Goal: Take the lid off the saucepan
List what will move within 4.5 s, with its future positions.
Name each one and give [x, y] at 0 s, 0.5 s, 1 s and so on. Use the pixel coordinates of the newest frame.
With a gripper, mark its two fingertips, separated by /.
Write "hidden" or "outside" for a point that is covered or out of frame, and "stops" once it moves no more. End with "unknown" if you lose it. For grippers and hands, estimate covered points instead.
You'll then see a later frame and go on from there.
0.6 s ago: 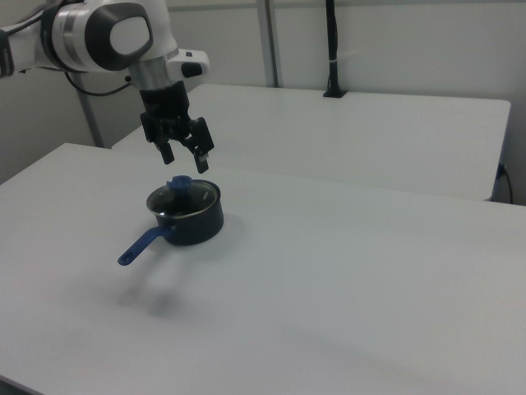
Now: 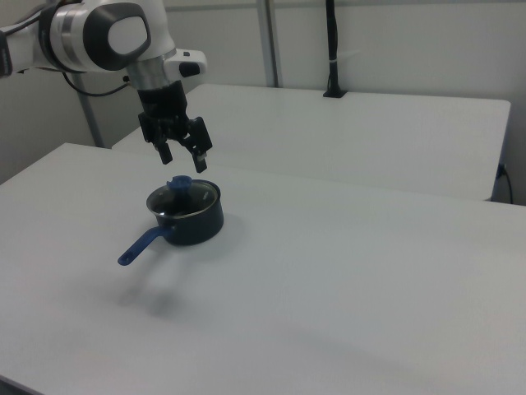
glass lid with blue knob: [183, 197] [183, 197] [183, 197] [183, 198] [182, 198] [181, 198] [188, 192] [207, 193] [238, 219] [269, 244]
robot gripper: [167, 162]/[201, 171] [165, 168]/[198, 176] [163, 173]/[196, 180] [164, 177]/[194, 183] [167, 180]/[192, 185] [169, 183]/[189, 187] [177, 177]/[195, 181] [195, 177]/[215, 182] [225, 202]/[246, 207] [256, 227]/[277, 231]

